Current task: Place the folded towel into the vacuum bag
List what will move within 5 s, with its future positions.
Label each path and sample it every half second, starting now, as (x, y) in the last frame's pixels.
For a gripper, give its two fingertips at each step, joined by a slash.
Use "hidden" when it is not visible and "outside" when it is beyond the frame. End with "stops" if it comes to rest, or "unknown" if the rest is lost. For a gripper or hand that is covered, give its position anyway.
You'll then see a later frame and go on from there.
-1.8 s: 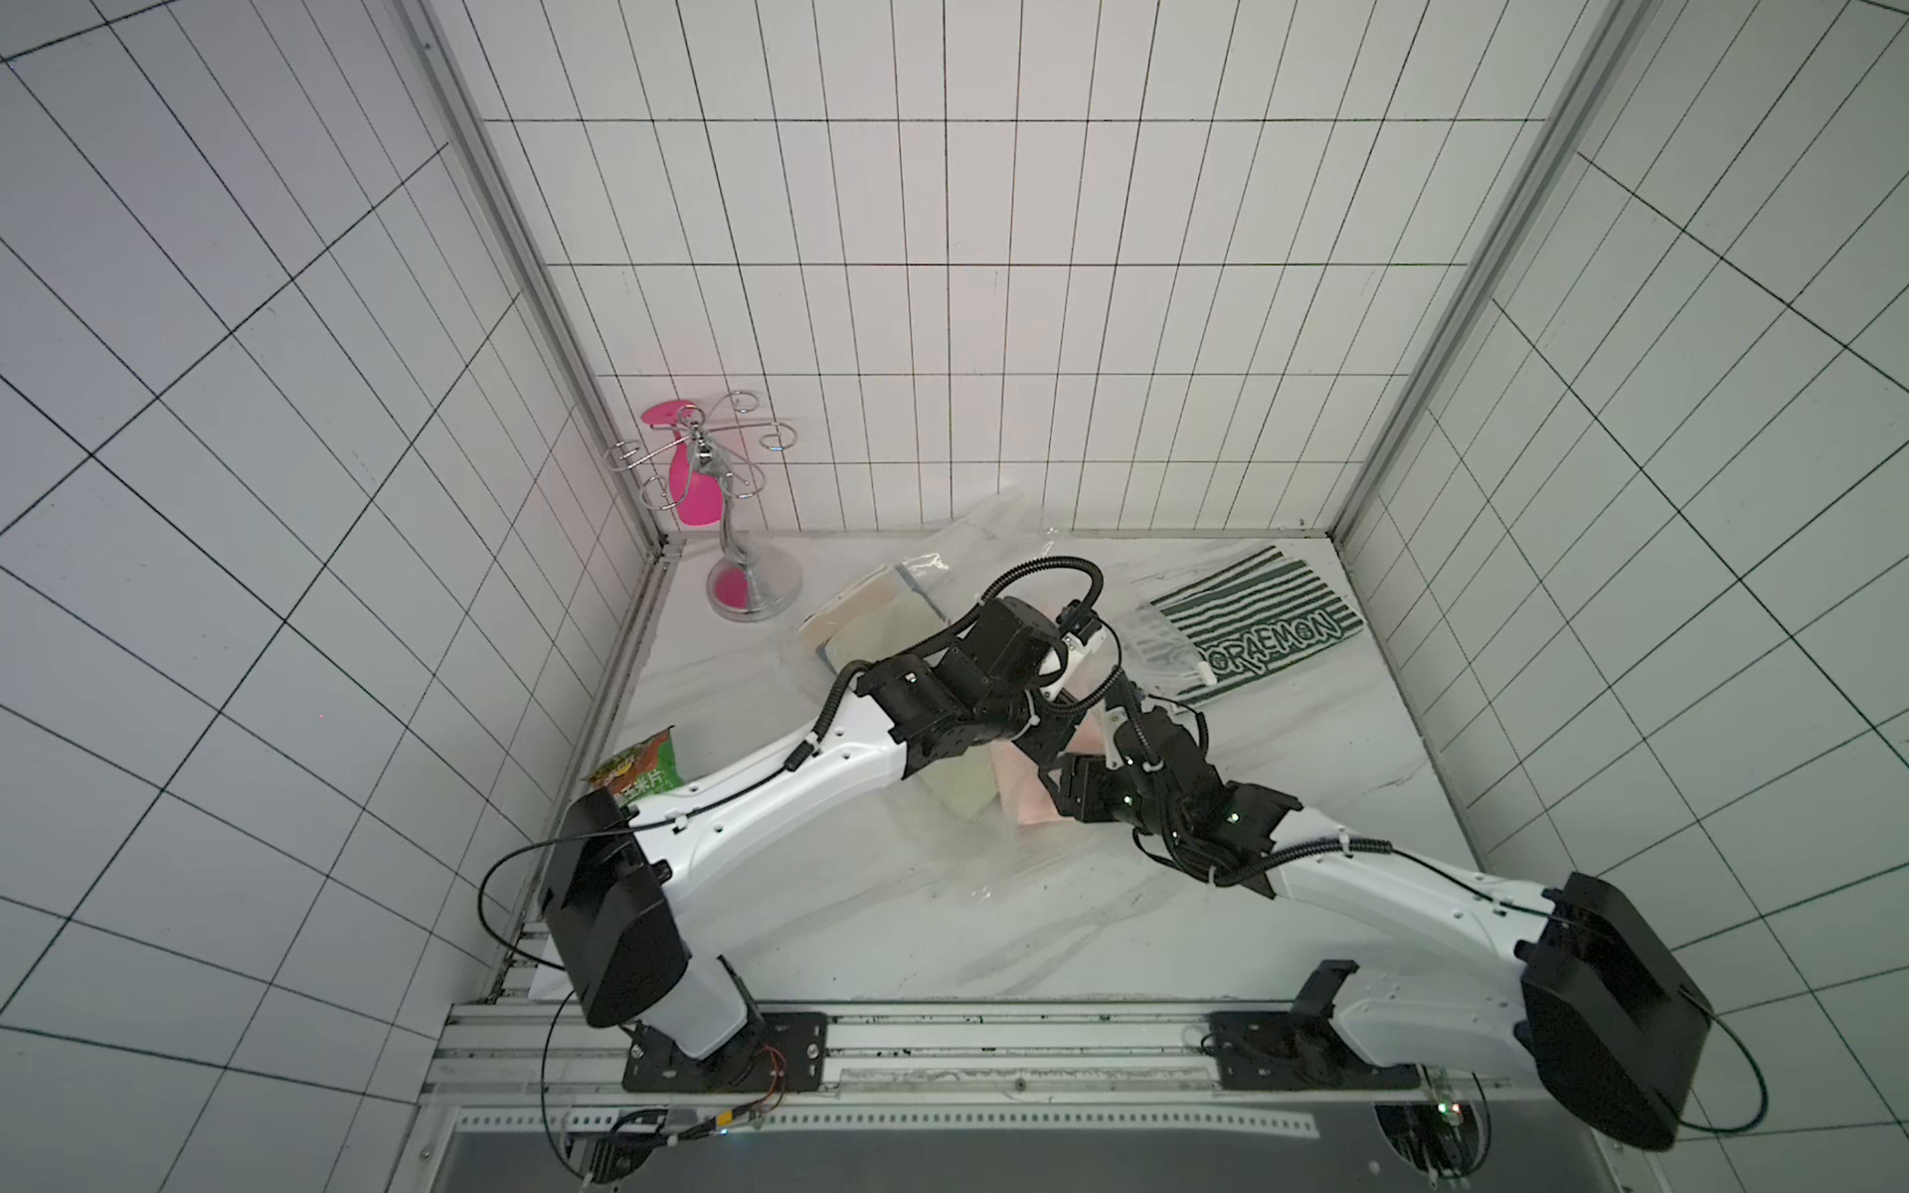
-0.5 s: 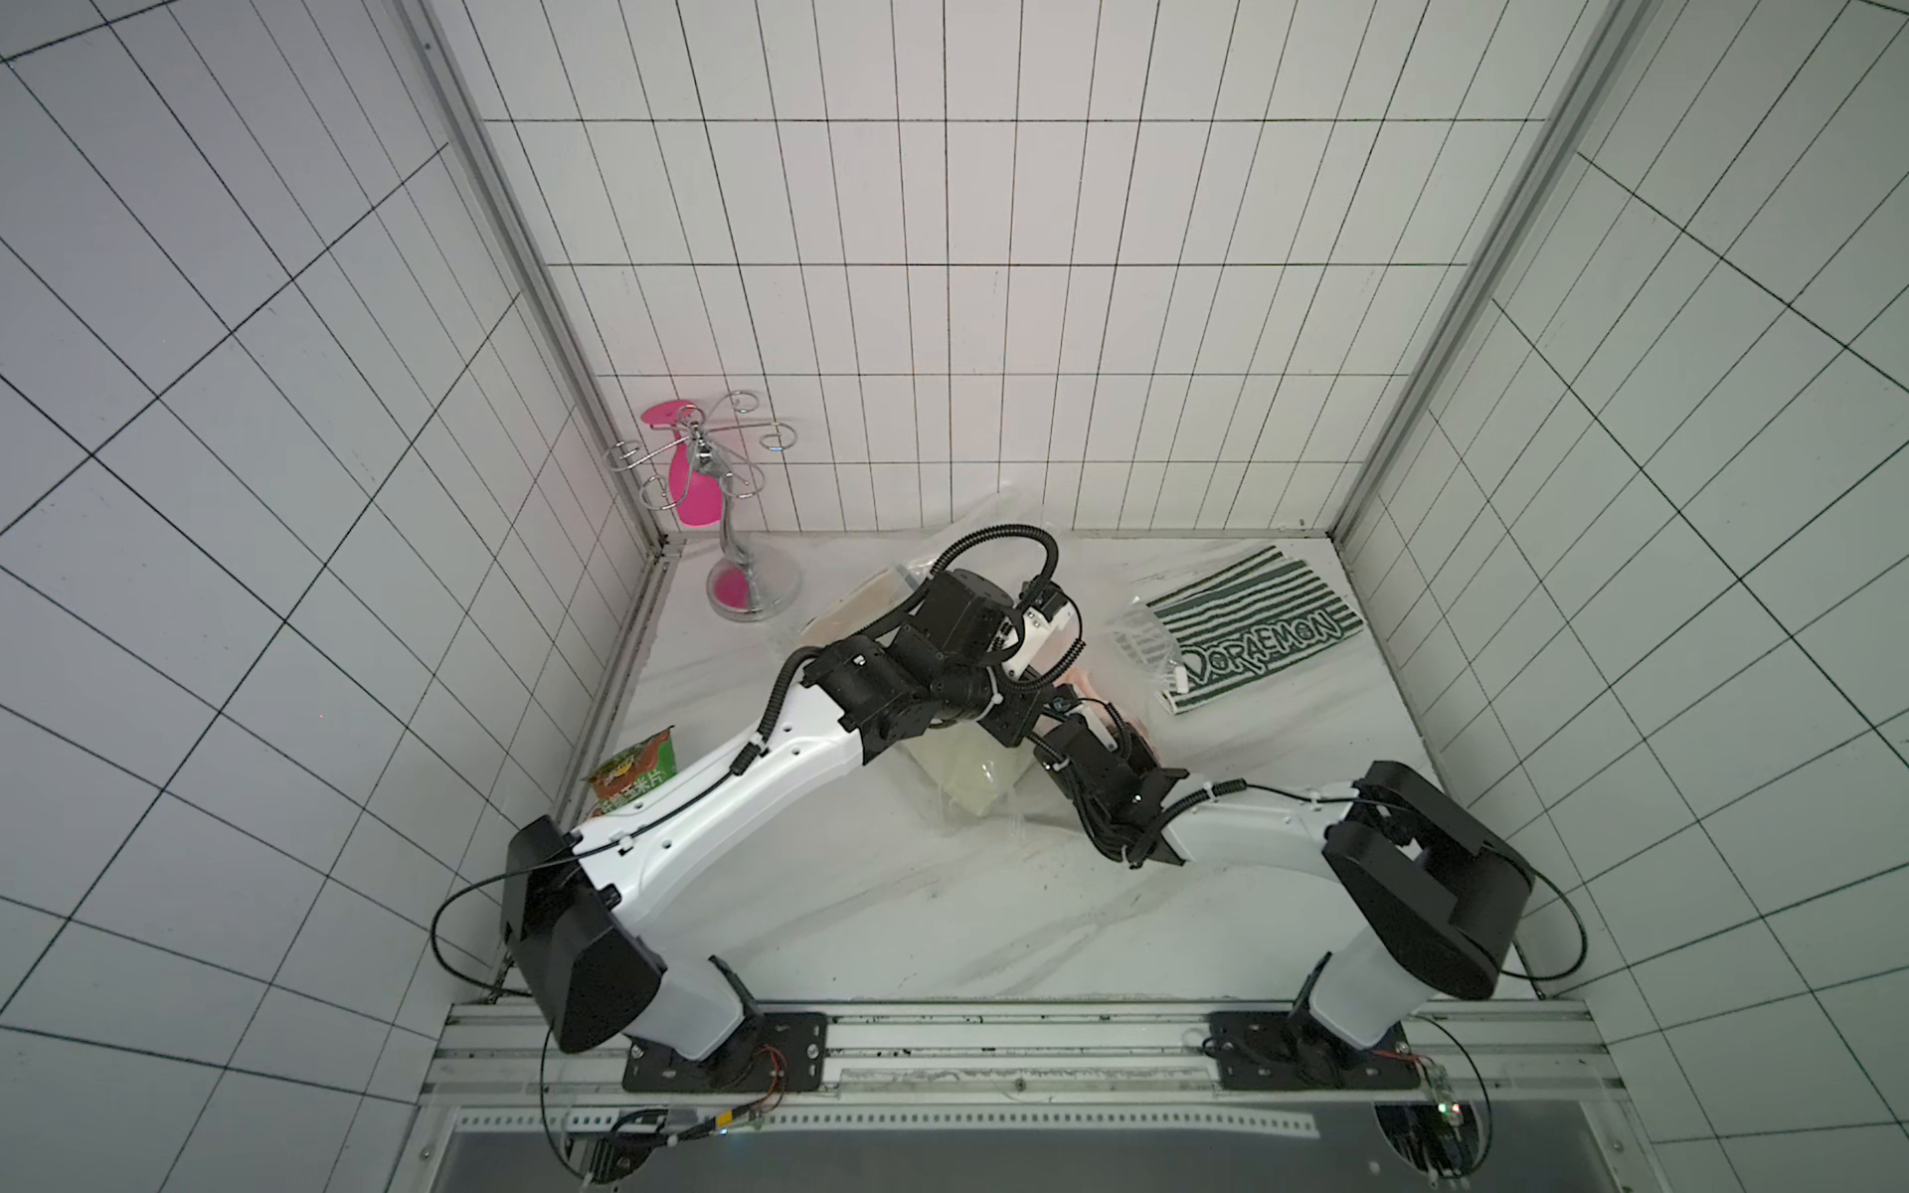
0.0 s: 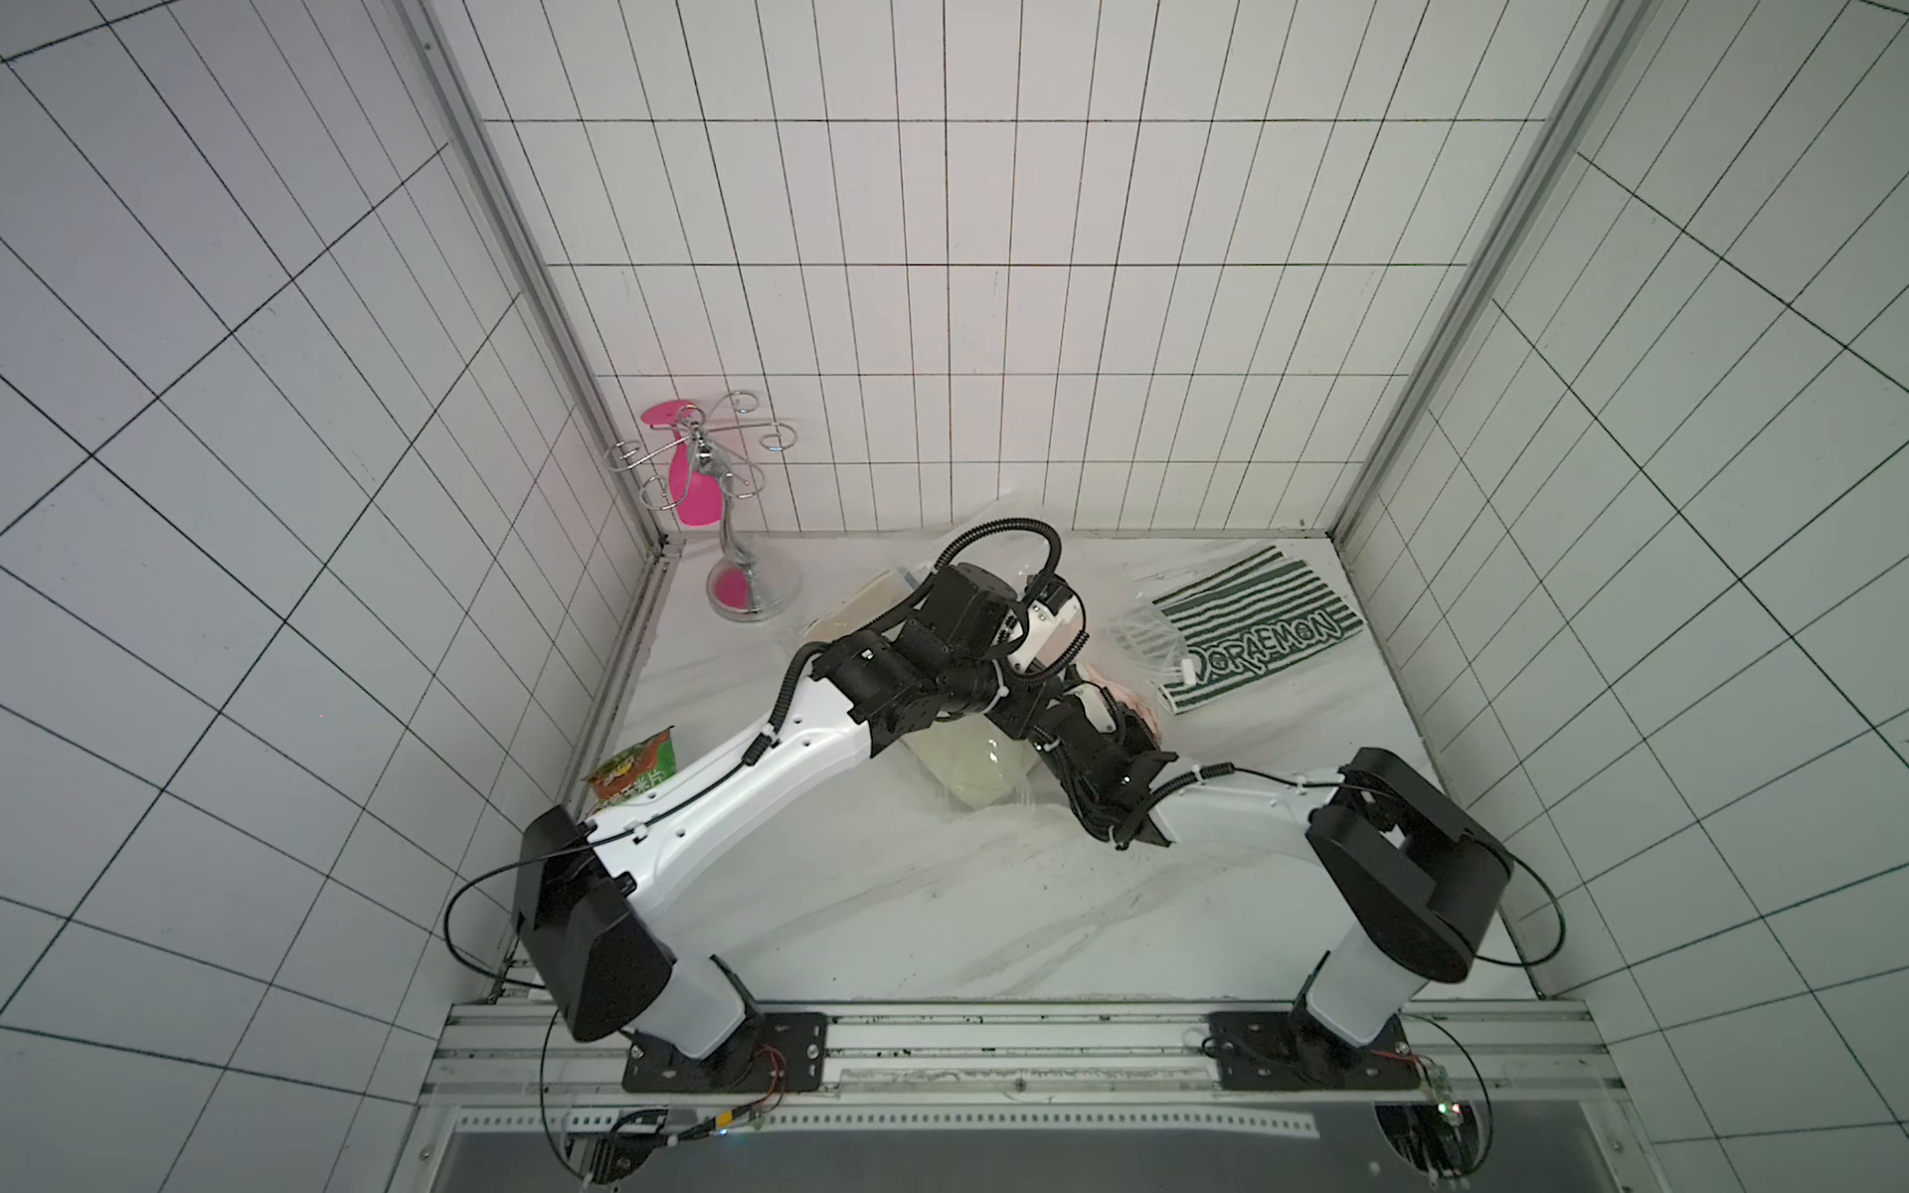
clear plastic vacuum bag: (990, 671) (995, 676) (999, 682) (999, 685) (996, 684) (992, 681) (989, 679) (987, 677) (1011, 685) stops
pink towel: (1089, 680) (1071, 717) (1073, 737) (1071, 742) (1064, 704) (1056, 655) (1055, 634) (1059, 633) (1090, 689) (1108, 706) (1110, 692)
robot's left gripper: (1059, 689)/(1059, 690) (1069, 688)/(1070, 688) (1075, 698)/(1076, 698) (1079, 711)/(1080, 712) (1085, 718)/(1086, 719) (1083, 724)/(1084, 724) (1086, 721)/(1087, 722) (1104, 725)/(1105, 726) stops
robot's right gripper: (1115, 713)/(1128, 707) (1088, 759)/(1136, 745) (1086, 784)/(1124, 803) (1063, 783)/(1078, 825) (1070, 757)/(1073, 789) (1065, 723)/(1067, 729) (1055, 666)/(1059, 670) (1098, 681)/(1108, 687) (1110, 689)/(1147, 719) (1097, 775)/(1105, 777) (1063, 729)/(1098, 737)

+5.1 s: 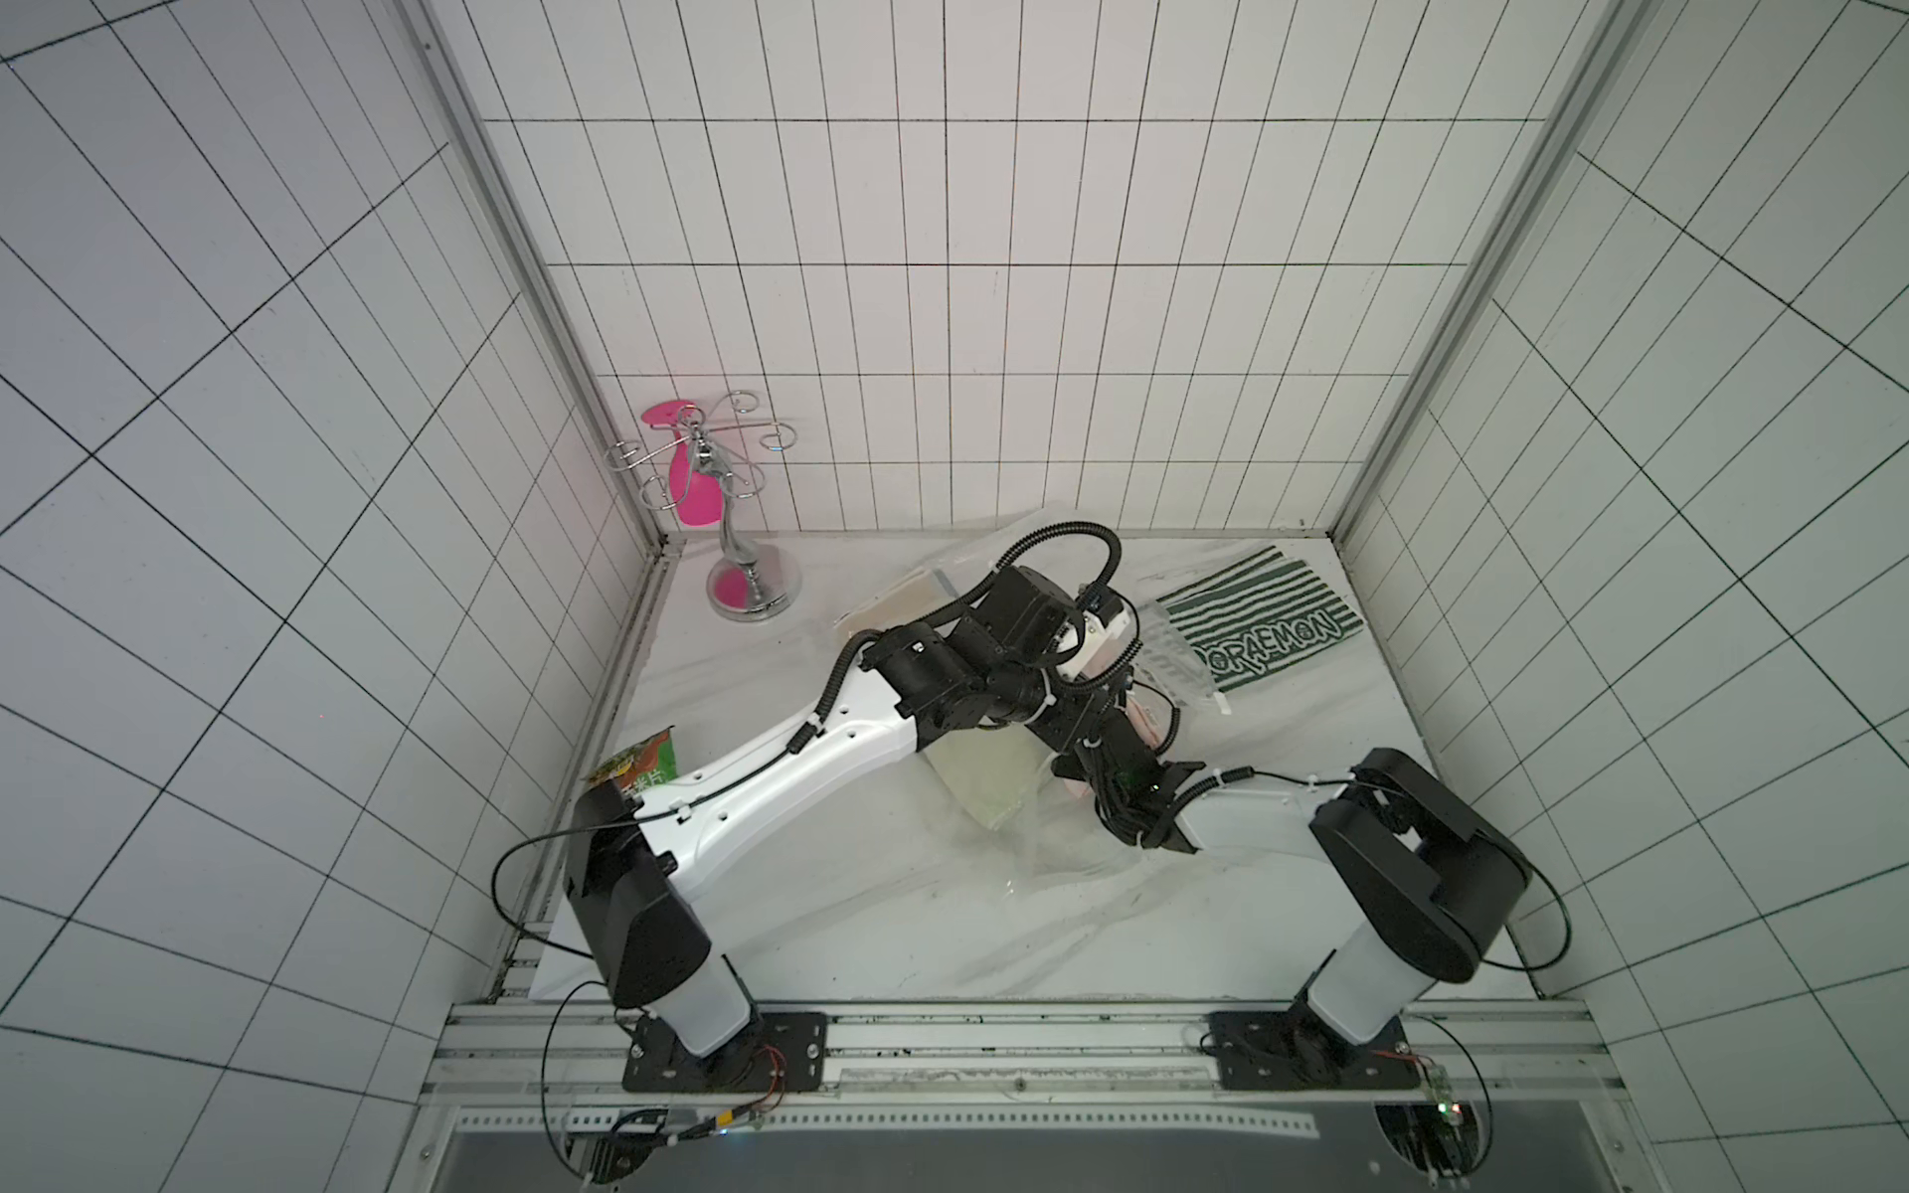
clear plastic vacuum bag: (1023, 686) (1020, 680) (1014, 677) (1018, 694) (1025, 705) (1030, 706) (1034, 709) (1035, 710) (990, 737) (987, 752) (992, 756)
pink towel: (1110, 689) (1098, 671) (1092, 668) (1077, 672) (1067, 675) (1072, 679) (1076, 684) (1077, 686) (1041, 722) (1035, 740) (1035, 742)
pale green towel: (954, 710) (951, 704) (940, 698) (946, 704) (952, 710) (954, 710) (954, 710) (954, 710) (916, 719) stops
robot's left gripper: (1104, 714)/(1105, 715) (1104, 692)/(1105, 693) (1089, 680)/(1090, 681) (1083, 685)/(1115, 707) (987, 789)/(1033, 813) (978, 800)/(1025, 820) (954, 739)/(1003, 749) (951, 725)/(998, 732) (902, 694)/(952, 696) (912, 698)/(960, 701) (1008, 849)/(1059, 911)
robot's right gripper: (1063, 724)/(1093, 730) (1083, 680)/(1085, 680) (1054, 681)/(1074, 678) (1056, 755)/(1086, 754) (1069, 770)/(1087, 780) (1123, 731)/(1141, 745) (1126, 801)/(1152, 821) (1092, 850)/(1118, 866) (941, 857)/(944, 859) (1028, 860)/(1055, 876) (1128, 849)/(1151, 878)

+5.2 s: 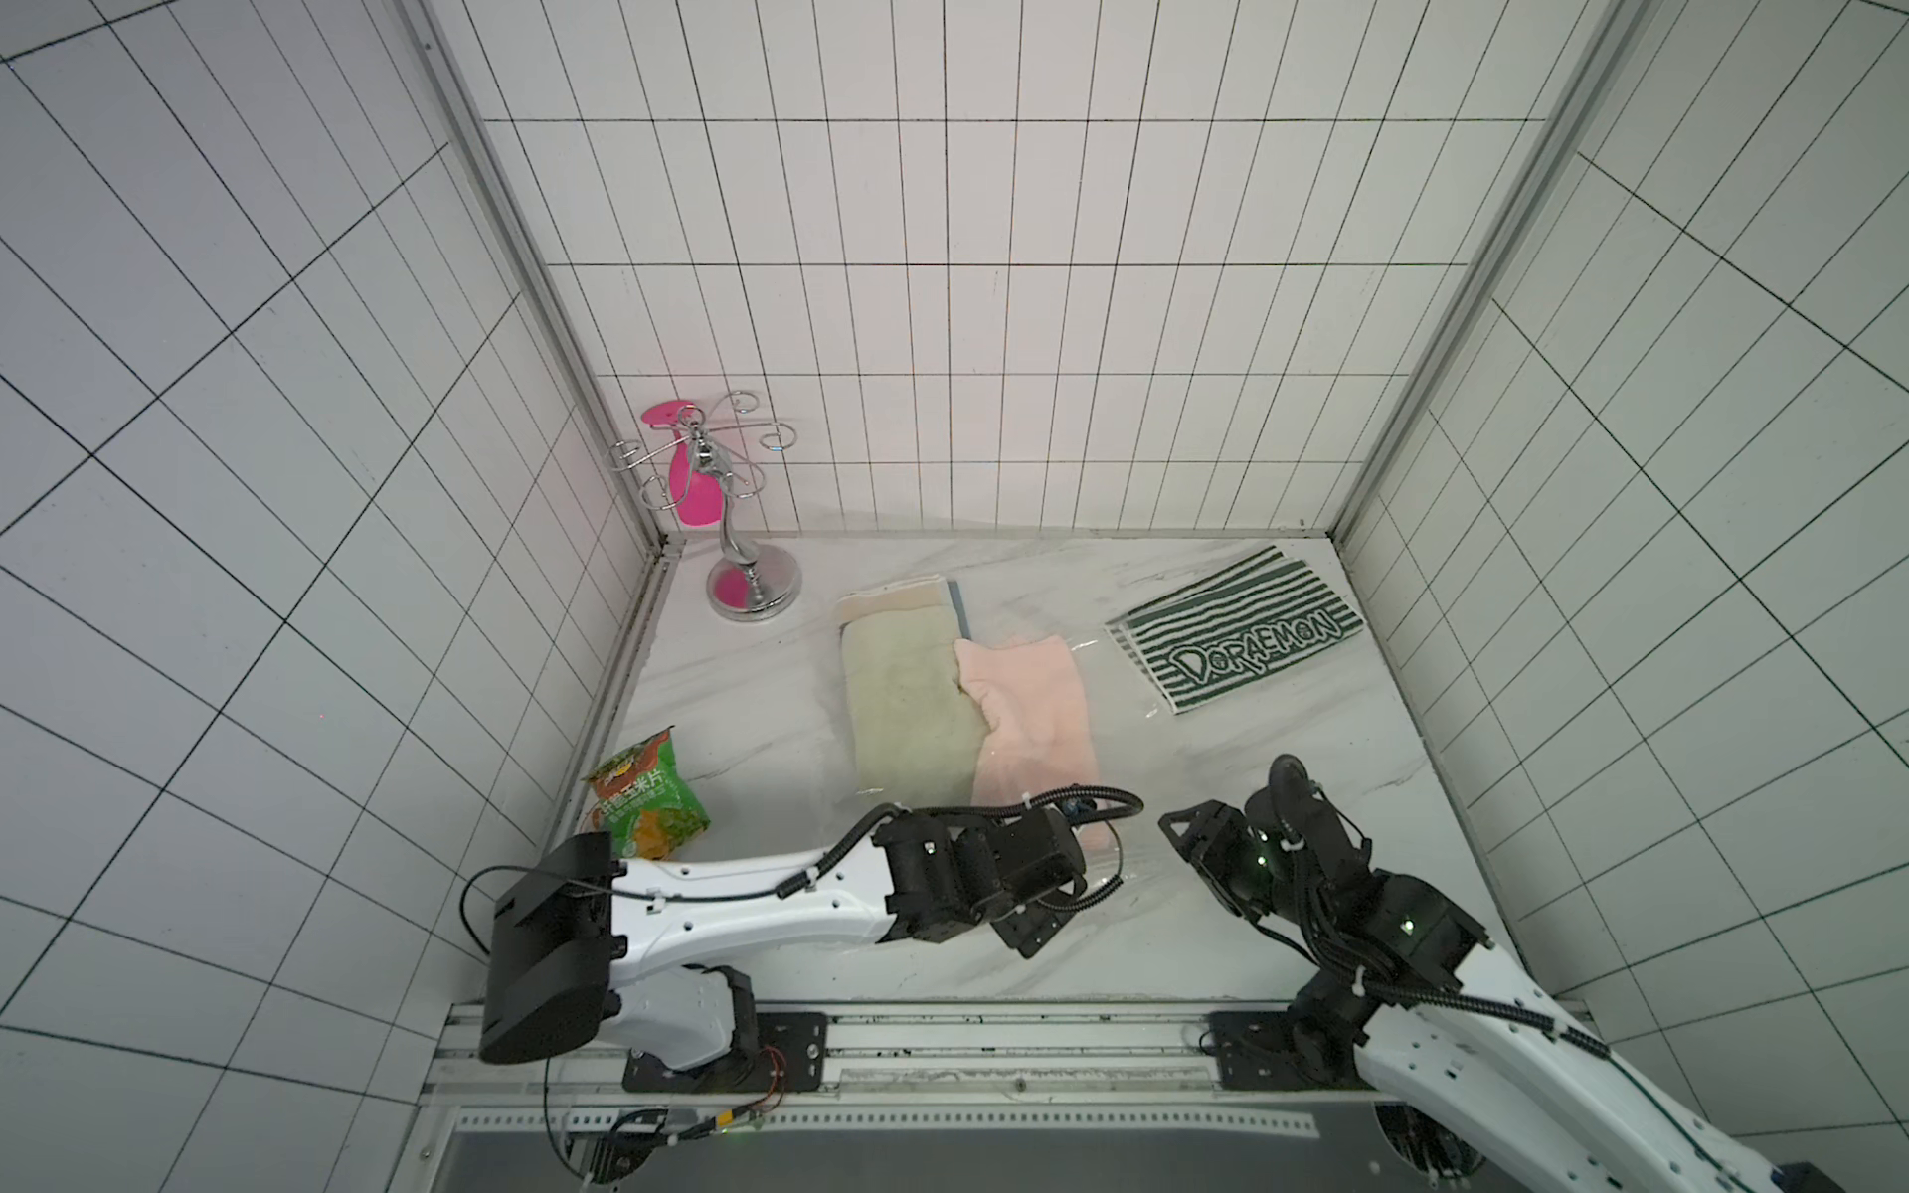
green and white striped towel: (1238, 626) (1238, 628) (1241, 628) (1254, 624) (1262, 626) (1263, 634) (1267, 670) (1271, 706) (1274, 725) (1265, 704) (1247, 682)
robot's left gripper: (1005, 843)/(1056, 903) (975, 712)/(1035, 736) (962, 695)/(1019, 709) (950, 688)/(1008, 696) (1027, 817)/(1074, 882) (1015, 738)/(1074, 776) (975, 694)/(1035, 711) (991, 674)/(1050, 686) stops
robot's right gripper: (1161, 823)/(1188, 855) (1229, 681)/(1263, 720) (1198, 665)/(1216, 695) (1246, 677)/(1256, 692) (1227, 694)/(1261, 719) (1230, 691)/(1270, 720) (1228, 693)/(1230, 695) (1286, 772)/(1309, 788) (1326, 693)/(1378, 738) (1331, 714)/(1332, 714) (1269, 628)/(1272, 629)

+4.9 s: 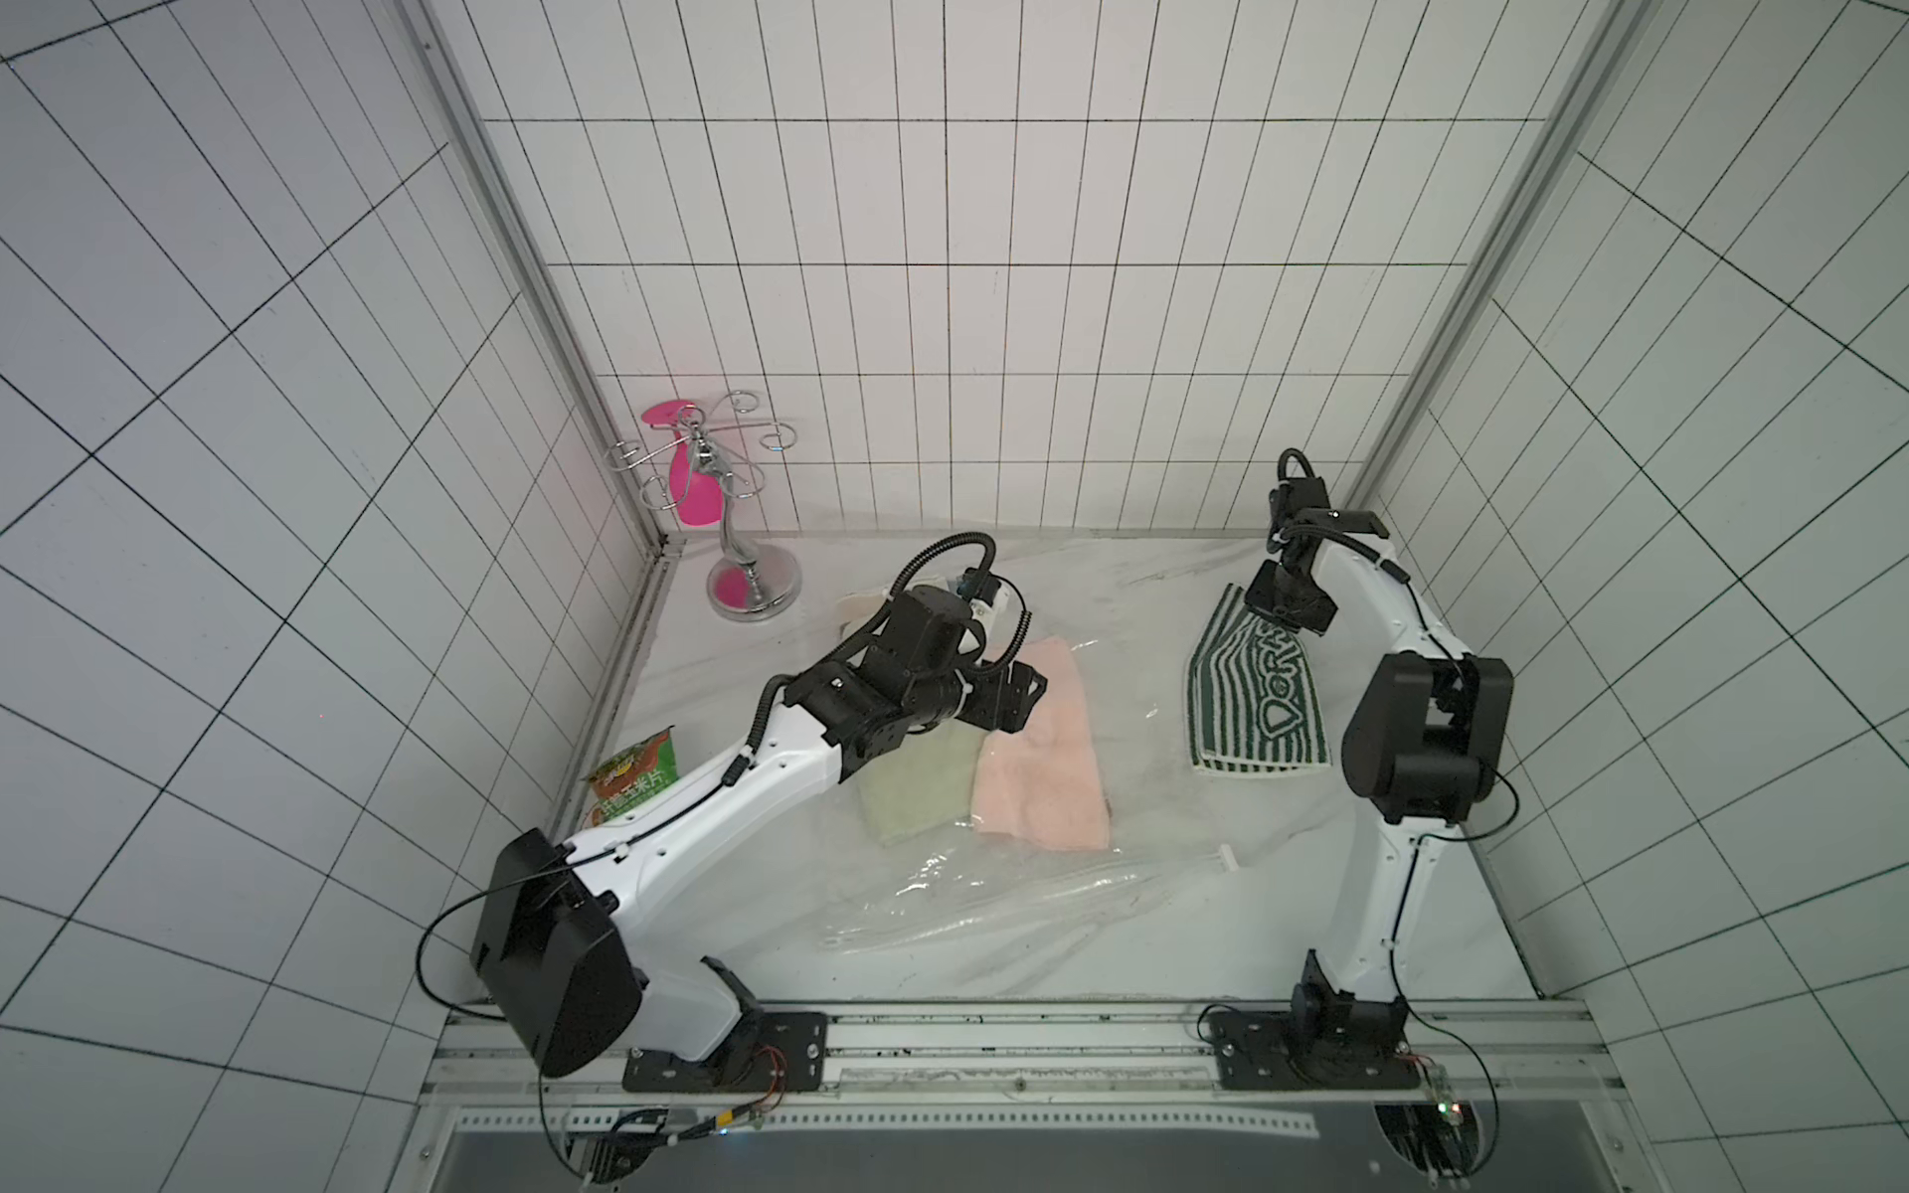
green and white striped towel: (1256, 683) (1211, 680) (1268, 701) (1256, 710) (1277, 704) (1244, 704) (1256, 715) (1268, 726) (1280, 737) (1286, 737) (1237, 730)
robot's left gripper: (984, 667)/(1042, 685) (980, 663)/(1039, 682) (979, 665)/(1038, 683) (982, 671)/(1040, 688) (985, 674)/(1043, 691) (982, 672)/(1040, 689) (981, 672)/(1039, 688) (980, 672)/(1039, 688) (1015, 662)/(1072, 674) (1043, 669)/(1100, 678) (993, 705)/(1059, 708)
robot's right gripper: (1288, 625)/(1291, 626) (1254, 647)/(1259, 648) (1309, 673)/(1331, 675) (1286, 696)/(1333, 719) (1299, 702)/(1321, 705) (1280, 689)/(1282, 689) (1211, 676)/(1227, 675) (1159, 682)/(1181, 683) (1301, 722)/(1323, 723) (1268, 683)/(1327, 688) (1206, 727)/(1241, 733)

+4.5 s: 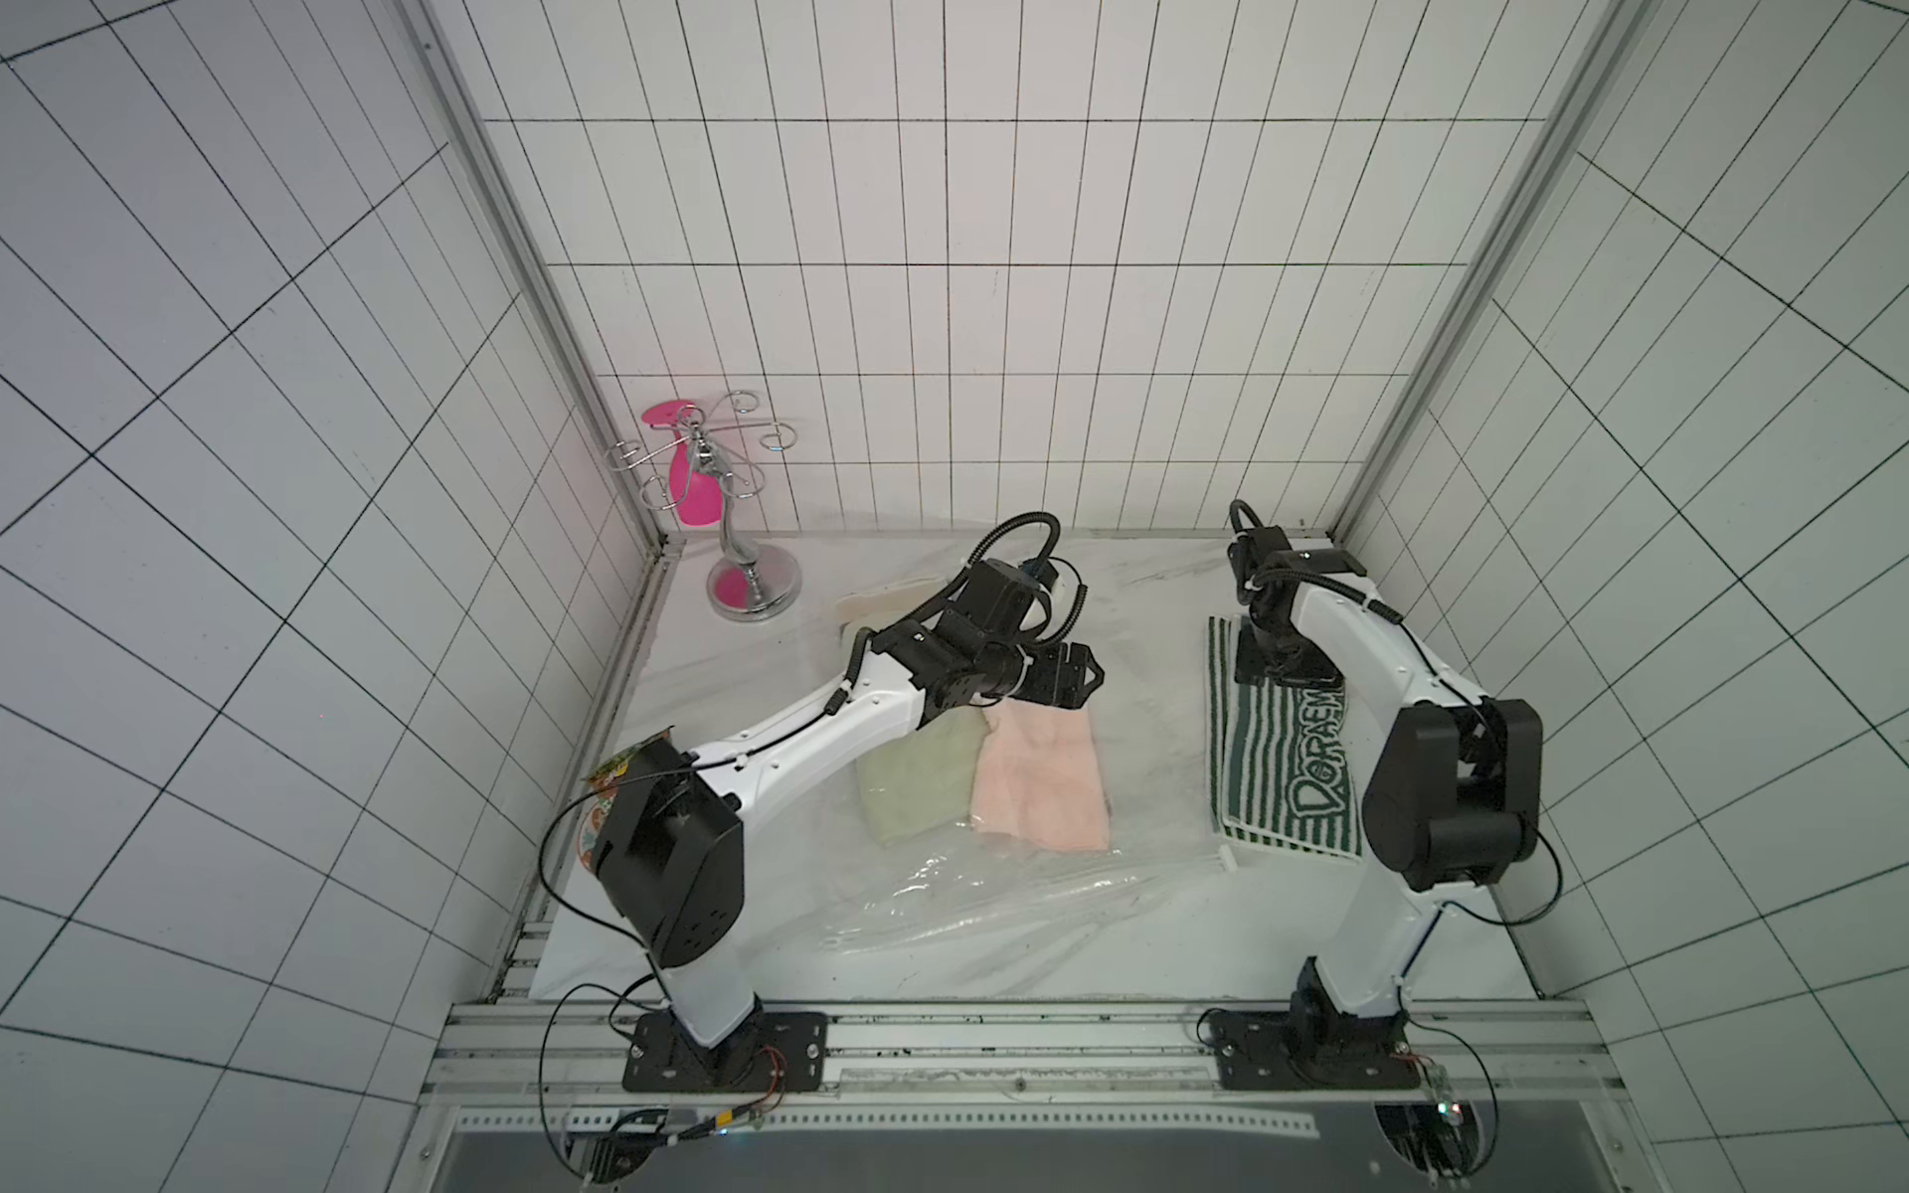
green and white striped towel: (1286, 737) (1237, 730) (1188, 724) (1145, 724) (1125, 749) (1110, 769) (1111, 769) (1117, 768) (1116, 774) (1104, 776) (1130, 768)
clear plastic vacuum bag: (999, 758) (992, 755) (984, 753) (974, 752) (950, 752) (931, 752) stops
pink towel: (1038, 746) (1027, 753) (1017, 761) (1001, 769) (967, 779) (938, 786) stops
pale green towel: (913, 722) (904, 722) (896, 722) (885, 720) (866, 713) (850, 707) stops
robot's left gripper: (1043, 669)/(1100, 678) (993, 705)/(1059, 708) (1025, 725)/(1079, 726) (984, 720)/(1023, 692) (1034, 729)/(1061, 708) (1014, 765)/(1051, 747) (1039, 780)/(1063, 769) (1065, 754)/(1065, 753) (1070, 764)/(1073, 764) (1073, 761)/(1081, 760) (1043, 750)/(1071, 751)
robot's right gripper: (1268, 683)/(1327, 688) (1206, 727)/(1241, 733) (1231, 684)/(1234, 685) (1091, 726)/(1094, 726) (1030, 771)/(1051, 781) (1124, 712)/(1155, 735) (1149, 761)/(1170, 778) (1136, 750)/(1138, 751) (1058, 718)/(1083, 736) (1043, 737)/(1082, 752) (1085, 745)/(1088, 746)

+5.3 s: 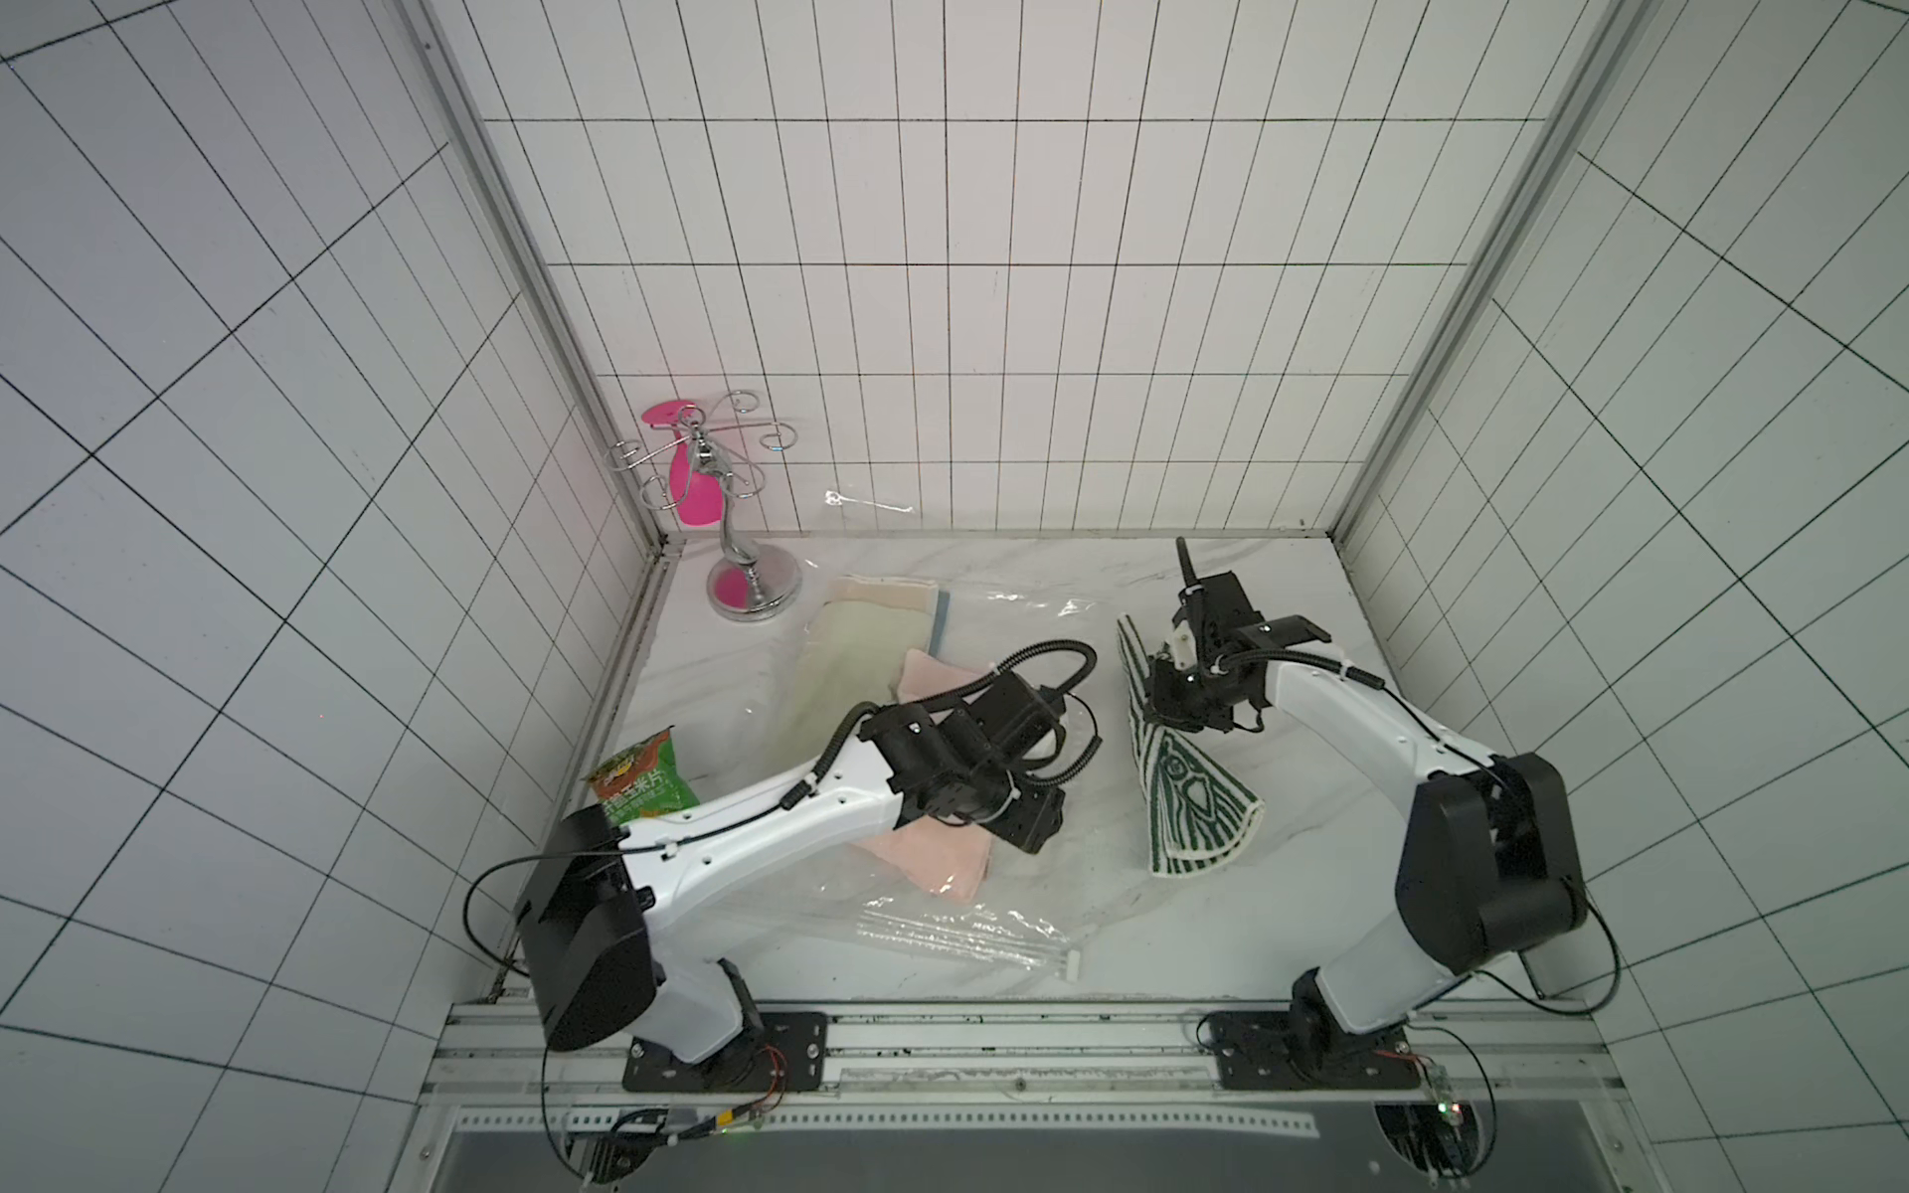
green and white striped towel: (1181, 761) (1219, 767) (1245, 771) (1255, 790) (1249, 841) (1229, 889) (1136, 874) (1111, 851) (1104, 792) (1072, 735) (1051, 710)
clear plastic vacuum bag: (931, 752) (944, 748) (960, 737) (960, 741) (960, 733) (963, 723) (958, 711) (958, 701) (962, 698) (967, 685) (973, 674)
pink towel: (934, 781) (947, 773) (1014, 730) (1014, 724) (1009, 707) (1021, 735) (1021, 724) (1028, 704) (1033, 706) (1035, 692) hidden
pale green towel: (850, 707) (855, 707) (889, 710) (889, 710) (889, 700) (897, 711) (906, 708) (915, 700) (924, 696) (934, 688) (940, 680)
robot's left gripper: (1015, 800)/(1056, 822) (1026, 815)/(1049, 824) (1094, 725)/(1122, 733) (1004, 833)/(1055, 904) (997, 841)/(998, 844) (1007, 663)/(1008, 664) (1014, 643)/(1015, 644) (1012, 624)/(1013, 624) (1028, 648)/(1029, 648) stops
robot's right gripper: (1146, 718)/(1149, 719) (1191, 714)/(1194, 716) (1219, 717)/(1222, 719) (1229, 738)/(1233, 739) (1220, 771)/(1224, 772) (1177, 839)/(1180, 839) (1087, 873)/(1090, 871) (1042, 881)/(1045, 878) (1062, 727)/(1065, 726) (1035, 657)/(1038, 655) (1014, 654)/(1055, 637)

